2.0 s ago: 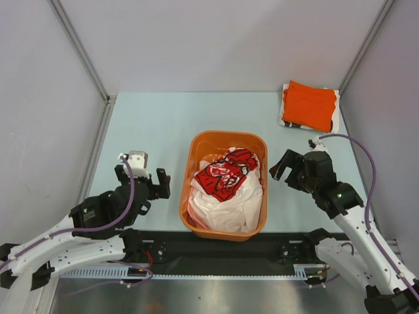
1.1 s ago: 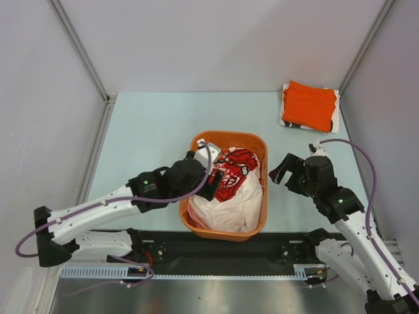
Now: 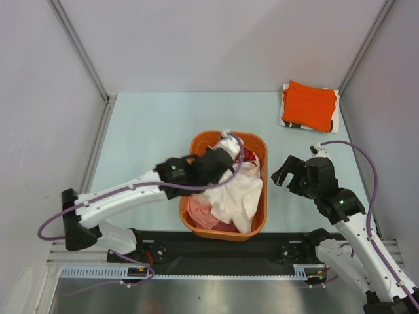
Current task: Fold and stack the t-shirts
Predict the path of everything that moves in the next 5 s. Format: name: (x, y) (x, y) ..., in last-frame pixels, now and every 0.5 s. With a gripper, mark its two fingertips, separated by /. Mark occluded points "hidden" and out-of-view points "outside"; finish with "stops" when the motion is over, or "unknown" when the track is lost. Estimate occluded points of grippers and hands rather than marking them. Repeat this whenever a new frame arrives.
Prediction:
white t-shirt with red print: (232, 186) (164, 148) (159, 167) (165, 167) (170, 167) (169, 176) stops
orange plastic bin: (225, 186) (225, 186) (225, 186) (246, 179) (269, 171) (296, 174) (316, 177) (317, 177) (353, 179) (371, 189) (371, 190)
pink t-shirt: (224, 194) (224, 194) (224, 194) (245, 186) (266, 179) (294, 181) (312, 184) (313, 184) (348, 187) (367, 194) (366, 196)
robot's left gripper: (216, 165)/(216, 165) (104, 124)/(104, 124) (99, 175)/(100, 174) (107, 179)/(108, 178) (107, 178)/(108, 177) (107, 177)/(108, 177) (108, 177)/(108, 176) (110, 175)/(111, 175) (111, 174)/(112, 173) (111, 174)/(112, 173) (115, 172)/(117, 170)
robot's right gripper: (273, 175)/(293, 184) (272, 176)/(292, 184) (239, 173)/(260, 173) (169, 196)/(190, 187) (220, 187)/(221, 187) (268, 188)/(278, 189) (236, 170)/(259, 170) (236, 175)/(257, 177) (276, 182)/(296, 190) (289, 173)/(305, 187) (250, 174)/(271, 179)

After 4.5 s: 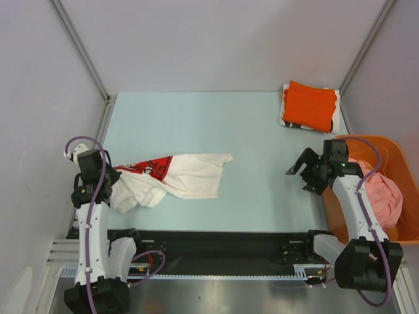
white t-shirt with red print: (168, 179) (168, 179) (168, 179) (175, 179) (189, 180) (202, 180) (208, 182) (208, 184) (208, 185) (206, 175) (206, 174)
robot's left gripper: (111, 174)/(112, 173) (115, 172)/(117, 170) (116, 172)/(118, 170) (116, 172)/(118, 170) (117, 171)/(119, 170) (129, 135)/(147, 129) (136, 176)/(154, 170) (148, 193)/(165, 186) (156, 182)/(156, 182) (154, 144)/(172, 140) (144, 175)/(161, 168)
robot's right gripper: (289, 173)/(305, 187) (250, 174)/(271, 179) (211, 192)/(229, 191) (204, 196)/(218, 195) (209, 196)/(209, 196) (249, 146)/(249, 146) (268, 174)/(268, 174) (265, 174)/(265, 174) (268, 175)/(268, 175) (273, 156)/(288, 163) (275, 169)/(284, 174)

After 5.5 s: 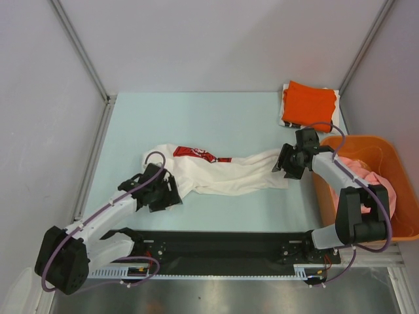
white t-shirt with red print: (206, 174) (208, 173) (212, 172) (212, 172) (210, 171) (210, 171) (210, 171) (209, 171) (205, 171) (202, 172) (200, 167)
robot's left gripper: (165, 207)/(181, 202) (171, 203)/(173, 203) (166, 146)/(166, 146) (171, 150)/(171, 150) (166, 147)/(166, 147) (166, 146)/(166, 146) (166, 149)/(166, 149) (161, 147)/(161, 147) (139, 119)/(139, 119) (66, 115)/(66, 115) (137, 63)/(137, 63)
robot's right gripper: (273, 170)/(285, 176) (273, 171)/(284, 177) (276, 169)/(284, 173) (262, 169)/(271, 172) (261, 170)/(271, 173) (260, 172)/(267, 174) (263, 174)/(263, 174) (265, 162)/(265, 162) (273, 134)/(273, 134) (303, 137)/(303, 137) (288, 115)/(288, 115)

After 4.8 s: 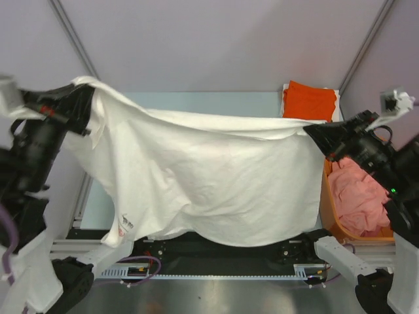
white t-shirt with red print: (200, 172) (201, 158) (202, 150) (202, 150) (202, 150) (202, 150) (203, 146) (192, 131) (194, 141) (179, 177) (202, 182)
robot's left gripper: (95, 76)/(95, 76) (178, 94)/(181, 94) (157, 116)/(174, 112) (145, 174)/(161, 167) (148, 205)/(164, 194) (149, 217)/(164, 207) (163, 198)/(163, 198) (138, 118)/(138, 118) (55, 76)/(55, 76) outside (120, 50)/(120, 50)
robot's right gripper: (305, 122)/(305, 122) (265, 128)/(281, 134) (258, 130)/(278, 137) (269, 163)/(288, 172) (272, 167)/(289, 177) (275, 169)/(281, 172) (275, 170)/(275, 170) (288, 122)/(288, 122) (321, 108)/(321, 108) (346, 124)/(346, 124) (301, 103)/(301, 103)

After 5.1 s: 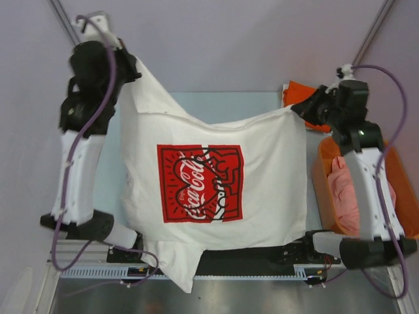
robot's left gripper: (134, 57)/(134, 57) (151, 121)/(165, 117) (161, 121)/(173, 117) (172, 131)/(181, 128) (170, 132)/(179, 129) (171, 131)/(178, 129) (176, 130)/(176, 130) (184, 86)/(197, 78) (177, 110)/(193, 101) (129, 160)/(148, 149) (134, 169)/(149, 161)
robot's right gripper: (295, 107)/(295, 107) (276, 119)/(293, 129) (273, 142)/(290, 151) (279, 147)/(297, 155) (279, 152)/(298, 160) (279, 152)/(298, 160) (278, 156)/(296, 164) (279, 158)/(297, 166) (278, 157)/(296, 165) (271, 171)/(289, 180) (272, 158)/(289, 166)

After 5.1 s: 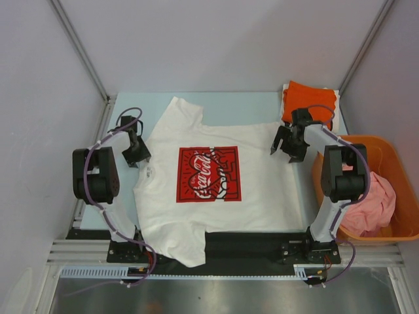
white t-shirt with red print: (210, 181) (208, 176) (202, 164) stops
robot's left gripper: (137, 166)/(147, 161) (144, 152)/(144, 152) (139, 128)/(143, 126) (120, 147)/(137, 135) (147, 194)/(167, 188) (155, 234)/(174, 227) (155, 237)/(171, 232) (166, 230)/(171, 228) (165, 210)/(165, 210) stops
robot's right gripper: (272, 154)/(289, 161) (280, 153)/(280, 153) (273, 136)/(274, 136) (270, 135)/(284, 141) (267, 188)/(281, 196) (263, 189)/(277, 197) (264, 188)/(277, 197) (268, 188)/(280, 198) (272, 186)/(285, 196) (276, 195)/(288, 203) (280, 201)/(281, 201)

